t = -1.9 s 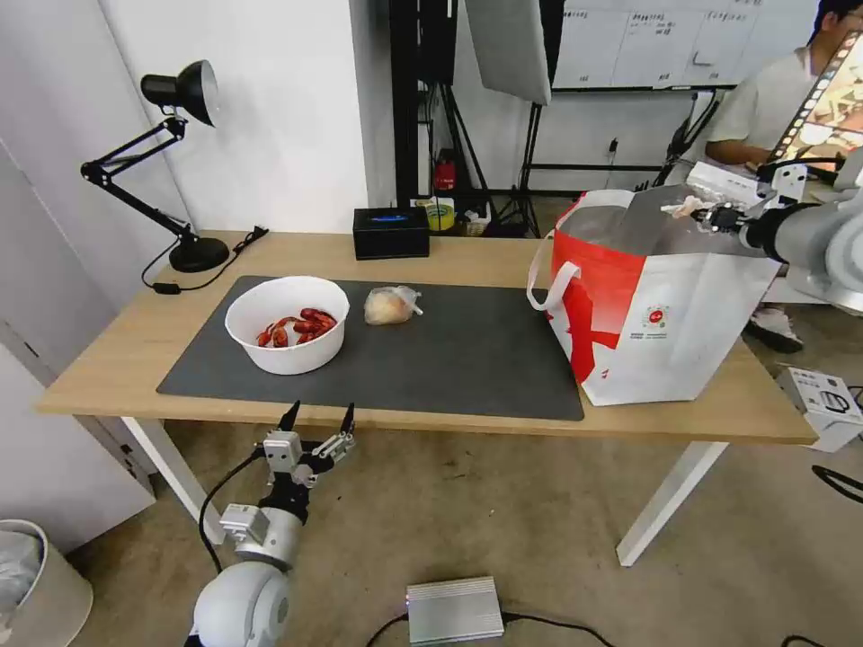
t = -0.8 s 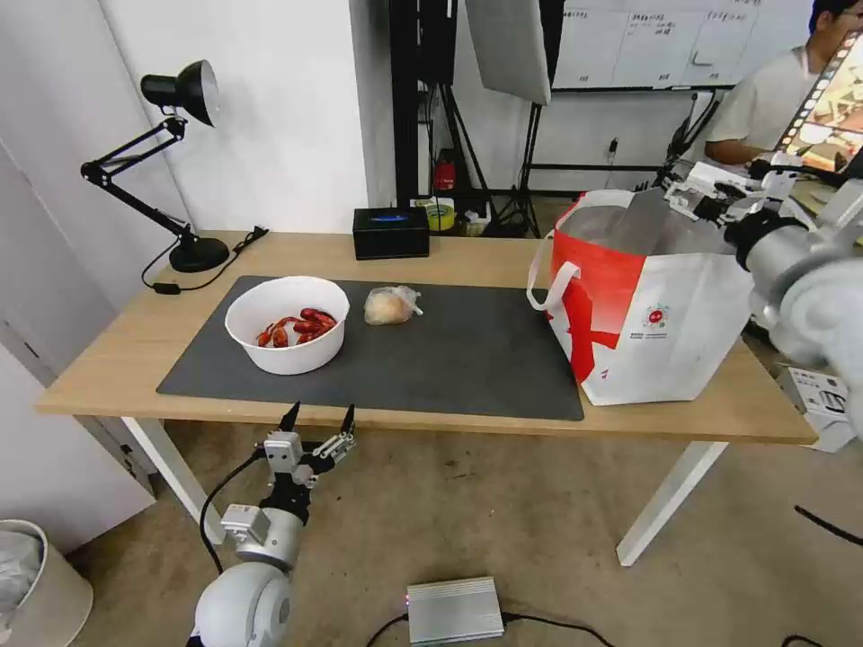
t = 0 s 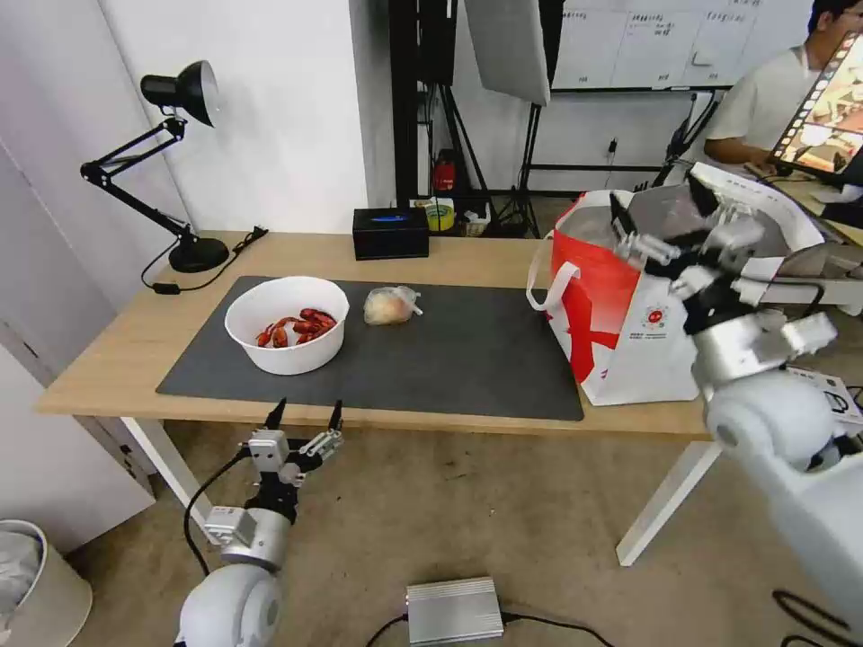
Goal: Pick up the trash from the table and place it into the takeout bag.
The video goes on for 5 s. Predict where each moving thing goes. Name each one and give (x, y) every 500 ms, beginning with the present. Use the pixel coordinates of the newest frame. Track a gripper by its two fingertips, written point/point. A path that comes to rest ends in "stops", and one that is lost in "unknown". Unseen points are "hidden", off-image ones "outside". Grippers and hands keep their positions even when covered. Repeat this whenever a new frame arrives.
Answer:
robot's left gripper: (283, 402)/(341, 402) (263, 400)/(322, 399) (259, 399)/(319, 398) (260, 395)/(320, 395) (264, 396)/(324, 396) (265, 396)/(325, 396) (264, 402)/(325, 402) (271, 404)/(331, 404) (270, 407)/(330, 408) (266, 411)/(326, 411) (258, 409)/(318, 409)
robot's right gripper: (688, 179)/(612, 200) (652, 273)/(583, 286) (654, 334)/(586, 336) (629, 383)/(564, 383) (606, 411)/(542, 410) (605, 411)/(541, 412) (597, 390)/(535, 392) (584, 334)/(522, 339) (549, 288)/(492, 295) (510, 272)/(458, 280) (483, 246)/(432, 256)

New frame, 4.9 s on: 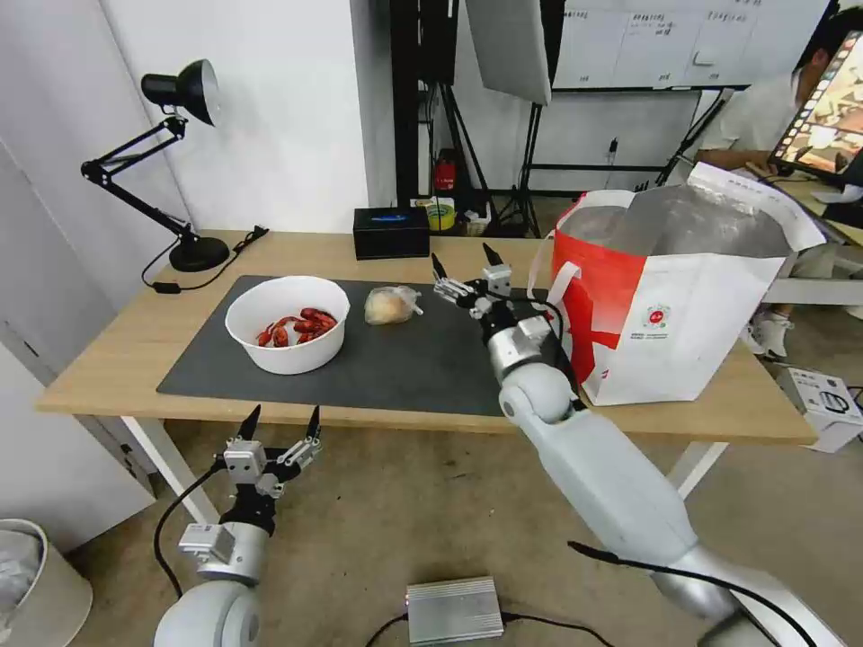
plastic-wrapped bun: (390, 305) (390, 305) (390, 305) (390, 305) (390, 305) (390, 305) (390, 306) (398, 303) (416, 299) (425, 288) (462, 279)
robot's right gripper: (487, 249)/(437, 259) (465, 236)/(417, 245) (428, 232)/(382, 242) (426, 255)/(382, 262) (413, 272)/(371, 280) (414, 289)/(373, 298) (414, 300)/(379, 310) (407, 306)/(394, 310) (414, 301)/(413, 302) (426, 289)/(424, 289) (462, 278)/(461, 279)

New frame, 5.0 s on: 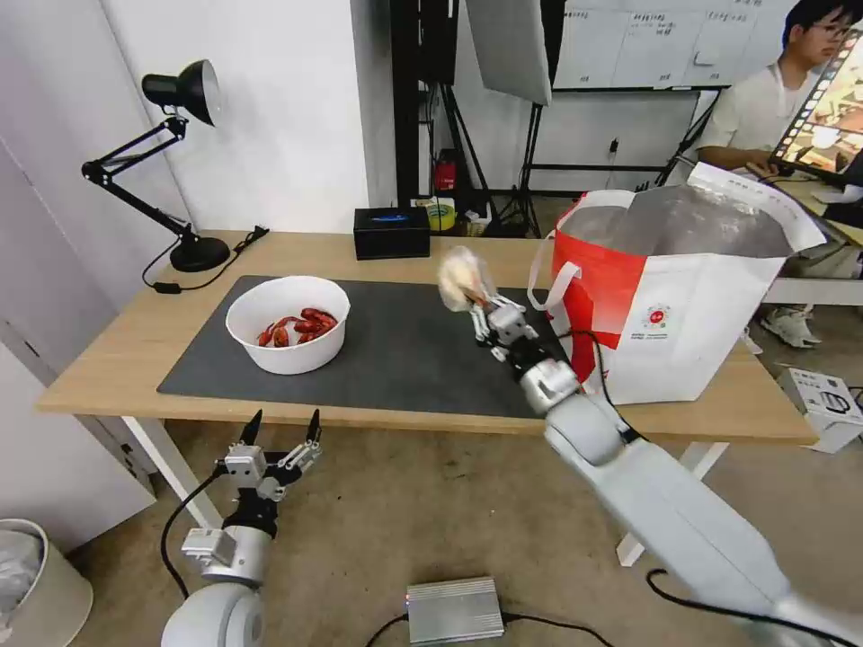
plastic-wrapped bun: (462, 279) (546, 222) (622, 175) (663, 170) (704, 164) (690, 198) (680, 204) hidden hidden hidden hidden
robot's right gripper: (462, 278)/(461, 279) (532, 244)/(530, 246) (637, 164)/(635, 165) (712, 137)/(710, 137) (715, 156)/(714, 155) (693, 198)/(691, 198) (702, 208)/(674, 197) (725, 213)/(669, 188) (701, 165)/(645, 151) (651, 166)/(584, 181) (626, 251)/(561, 266)

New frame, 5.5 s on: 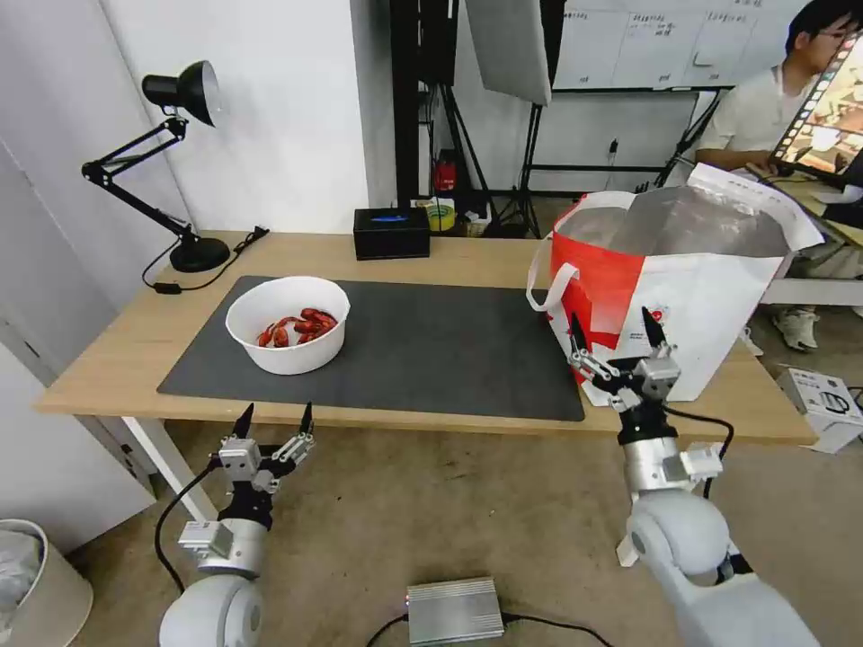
robot's left gripper: (251, 408)/(311, 405) (250, 405)/(310, 403) (250, 403)/(310, 400) (253, 403)/(314, 400) (259, 397)/(320, 394) (255, 379)/(314, 379) (216, 308)/(275, 312) (201, 268)/(261, 275) (229, 266)/(282, 279) (234, 259)/(284, 272) (230, 281)/(277, 296)
robot's right gripper: (642, 311)/(574, 317) (665, 367)/(596, 365) (620, 398)/(554, 398) (606, 410)/(540, 411) (596, 416)/(531, 419) stops

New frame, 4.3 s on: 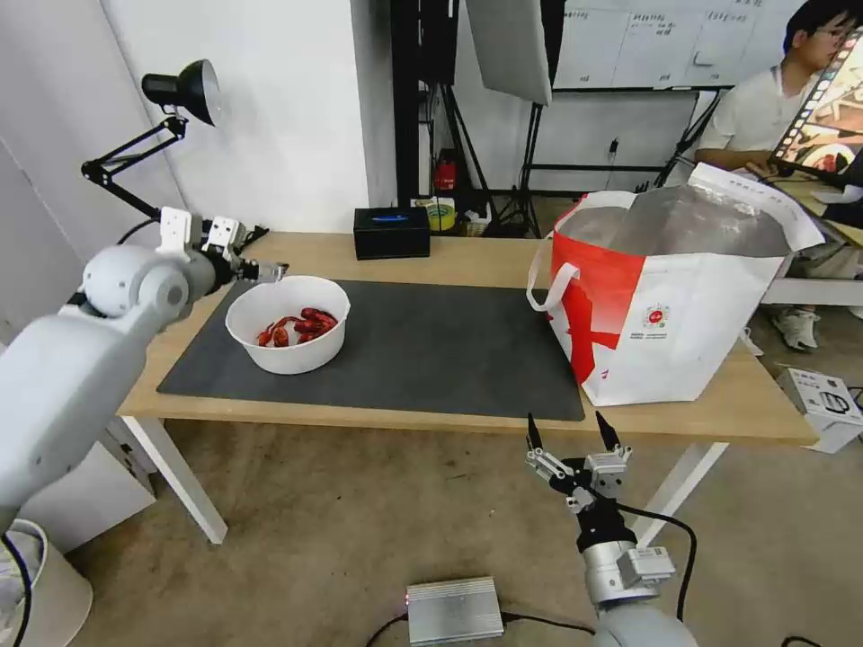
white bowl of crayfish shells: (289, 325) (289, 325) (289, 325) (289, 325) (291, 325) (297, 326) (303, 327) (311, 328) (324, 332) (341, 336) (374, 326)
robot's left gripper: (236, 252)/(288, 264) (229, 276)/(277, 290) (231, 285)/(277, 301) (233, 295)/(276, 313) (246, 300)/(277, 316) (267, 307)/(275, 312) (272, 313)/(272, 313) (280, 306)/(280, 306) (292, 299)/(293, 300) (305, 296)/(305, 296) (341, 286)/(341, 286)

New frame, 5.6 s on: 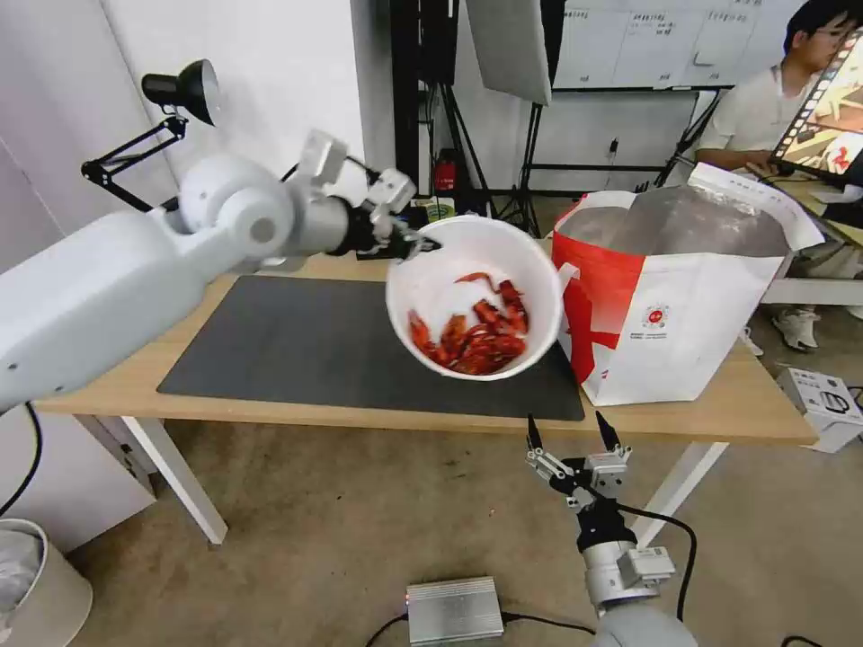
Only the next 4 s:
white bowl of crayfish shells: (475, 297) (557, 258) (632, 220) (701, 187) (732, 183) (713, 187) (722, 172) (723, 160) (694, 166)
robot's left gripper: (440, 244)/(440, 244) (519, 195)/(519, 195) (596, 165)/(596, 165) (628, 136)/(628, 136) (661, 140)/(661, 140) (635, 151)/(635, 151) (647, 133)/(647, 133) (638, 133)/(638, 133) (628, 127)/(628, 127)

